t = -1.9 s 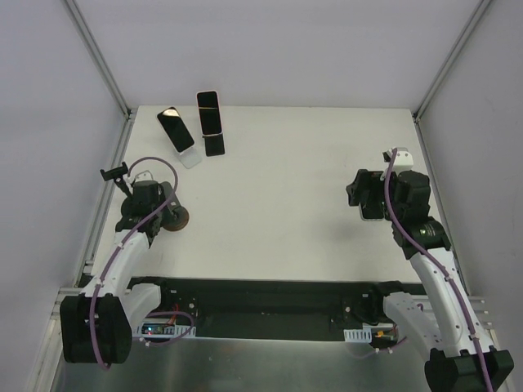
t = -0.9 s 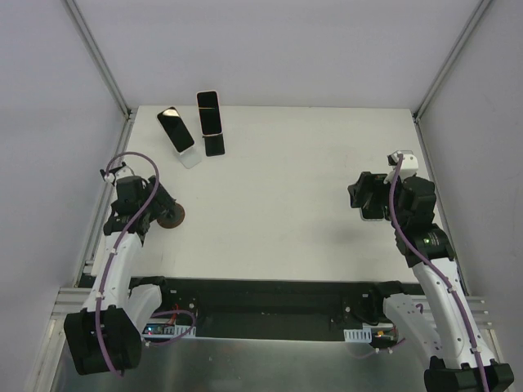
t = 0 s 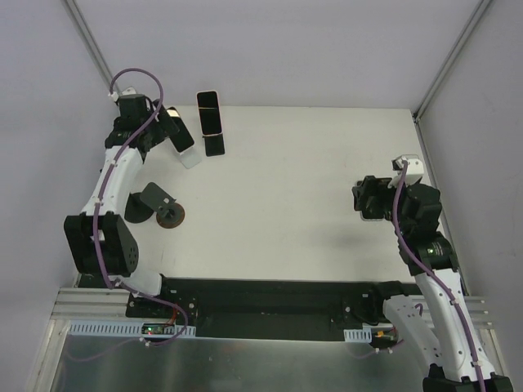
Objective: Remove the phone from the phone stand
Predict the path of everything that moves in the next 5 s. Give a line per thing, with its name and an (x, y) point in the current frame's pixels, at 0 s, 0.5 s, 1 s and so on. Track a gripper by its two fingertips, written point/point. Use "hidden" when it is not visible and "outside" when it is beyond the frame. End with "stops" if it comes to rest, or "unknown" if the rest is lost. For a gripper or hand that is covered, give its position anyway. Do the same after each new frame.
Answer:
black phone in white case: (176, 129) (176, 129) (177, 129) (178, 129) (177, 129) (193, 132) (234, 162) (253, 183) (258, 190) stops
robot's left gripper: (148, 141)/(173, 127) (153, 124)/(174, 113) (162, 120)/(177, 113) (174, 119)/(178, 118) (174, 120)/(175, 119) (171, 113)/(173, 112) (236, 155)/(238, 155) (254, 174)/(256, 174) (256, 181)/(258, 181) (255, 183)/(257, 183) (234, 175)/(252, 176)
robot's right gripper: (355, 187)/(385, 185) (357, 192)/(388, 190) (355, 194)/(386, 191) (355, 195)/(385, 192) (353, 195)/(383, 191) (344, 190)/(372, 184) (310, 194)/(334, 185) (265, 200)/(289, 188) (247, 203)/(273, 191) (248, 200)/(266, 192) (265, 196)/(266, 195)

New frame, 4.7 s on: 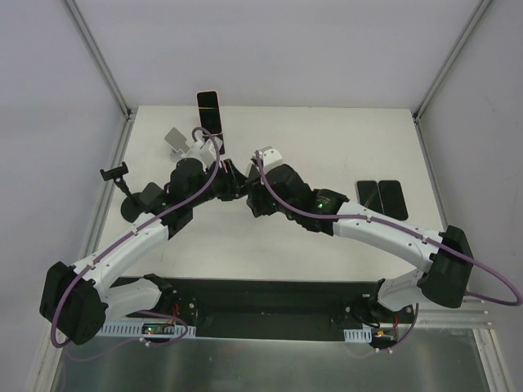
black phone in white case: (258, 189) (260, 195) (262, 195) (262, 195) (263, 196) (267, 200) (260, 209) (254, 219) (258, 229) (262, 237) (262, 238)
robot's left gripper: (251, 183)/(257, 182) (223, 171)/(244, 173) (230, 191)/(255, 196) (250, 194)/(272, 203) (250, 194)/(271, 206) (258, 202)/(274, 213) (248, 211)/(261, 225) (245, 214)/(254, 232) (247, 221)/(254, 240) (256, 230)/(258, 250) (254, 212)/(260, 239)
robot's right gripper: (249, 201)/(263, 194) (273, 201)/(281, 198) (292, 200)/(319, 193) (314, 202)/(342, 198) (322, 202)/(351, 200) (322, 202)/(351, 200) (313, 206)/(340, 200) (306, 215)/(329, 205) (299, 221)/(319, 211) (302, 219)/(322, 207) (304, 217)/(323, 200)

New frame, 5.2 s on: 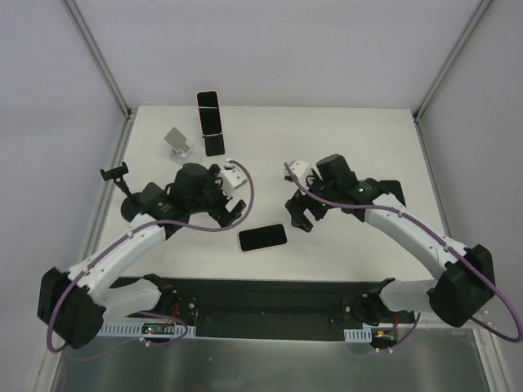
black phone in white case: (262, 238) (262, 238) (262, 238) (262, 238) (265, 235) (270, 230) (320, 209) (340, 202) (344, 201) stops
robot's left gripper: (226, 190)/(243, 214) (155, 192)/(188, 196) (143, 193)/(177, 193) (144, 193)/(178, 192) (146, 192)/(180, 193) (146, 192)/(180, 193) (146, 192)/(180, 193) (147, 192)/(180, 193) (151, 192)/(184, 194) stops
robot's right gripper: (293, 223)/(307, 201) (270, 239)/(271, 213) (265, 250)/(261, 225) (266, 251)/(261, 226) (265, 247)/(261, 228) (270, 240)/(275, 221) (320, 209)/(339, 202) (332, 203)/(352, 202) (335, 202)/(355, 202) (337, 200)/(357, 199) (335, 198)/(357, 198)

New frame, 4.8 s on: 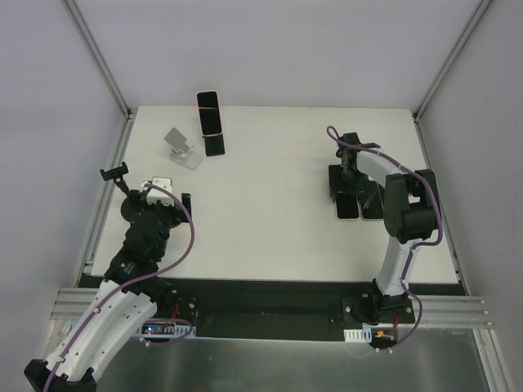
silver folding phone stand: (184, 149) (184, 149) (184, 149) (184, 149) (184, 149) (184, 149) hidden (184, 149) (181, 161) (177, 174) (180, 181)
robot's left gripper: (152, 192)/(185, 194) (154, 192)/(187, 195) (158, 192)/(191, 196) (162, 193)/(193, 197) (166, 193)/(197, 197) (182, 175)/(213, 177) (174, 141)/(202, 134) (162, 140)/(186, 129) (166, 141)/(182, 133) (183, 147)/(186, 146) (190, 160)/(194, 159)
robot's right gripper: (336, 200)/(357, 199) (335, 194)/(359, 194) (320, 189)/(344, 188) (304, 195)/(326, 196) (310, 201)/(334, 202) (317, 180)/(342, 179) (339, 190)/(366, 188) (343, 197)/(372, 196) (341, 200)/(369, 198) (337, 201)/(364, 198) (333, 200)/(359, 197)

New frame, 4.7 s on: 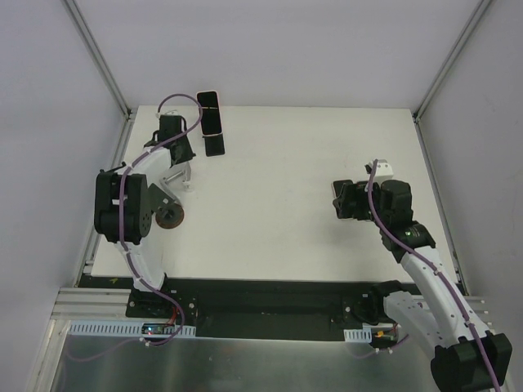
silver folding phone stand: (176, 180) (184, 182) (193, 184) (216, 187) (246, 193) (248, 198) (240, 200) (214, 201) (193, 204) stops
robot's left gripper: (189, 155)/(189, 155) (187, 162)/(196, 160) (195, 174)/(196, 173) (225, 167)/(226, 167) (250, 182)/(251, 183) (249, 186)/(249, 186) (230, 182)/(242, 193) (174, 187)/(201, 190) (163, 198)/(192, 199) stops
robot's right gripper: (335, 201)/(361, 198) (333, 200)/(359, 197) (331, 200)/(356, 197) (314, 195)/(334, 192) (265, 189)/(277, 182) (252, 192)/(255, 190) (248, 193)/(248, 193) (212, 190)/(212, 190) (190, 198)/(190, 198) (195, 206)/(198, 203) (209, 205)/(217, 198)

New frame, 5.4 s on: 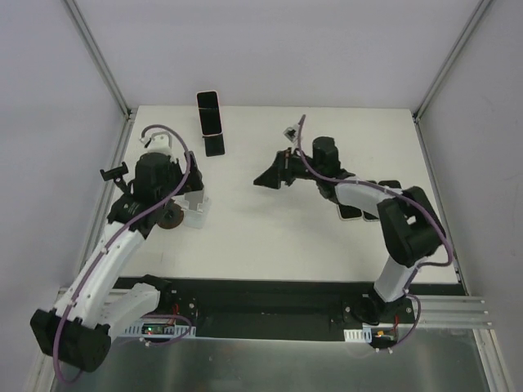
black phone in pink case: (209, 113) (209, 113) (209, 113) (209, 113) (209, 113) (210, 108) (225, 124) (242, 155) (250, 174) (265, 177) (280, 181)
robot's left gripper: (170, 177)/(200, 173) (184, 128)/(211, 121) (195, 114)/(220, 109) (197, 119)/(221, 115) (202, 118)/(221, 115) (199, 106)/(219, 103) (218, 127)/(239, 126) (242, 165)/(260, 161) (246, 182)/(263, 175) (241, 181)/(258, 174) (220, 171)/(245, 168)
robot's right gripper: (253, 182)/(262, 176) (307, 190)/(330, 183) (331, 204)/(358, 200) (331, 210)/(359, 206) (331, 209)/(359, 205) (330, 209)/(357, 204) (320, 199)/(345, 193) (285, 198)/(306, 189) (252, 192)/(272, 180) (250, 189)/(252, 188) (270, 191)/(272, 190)

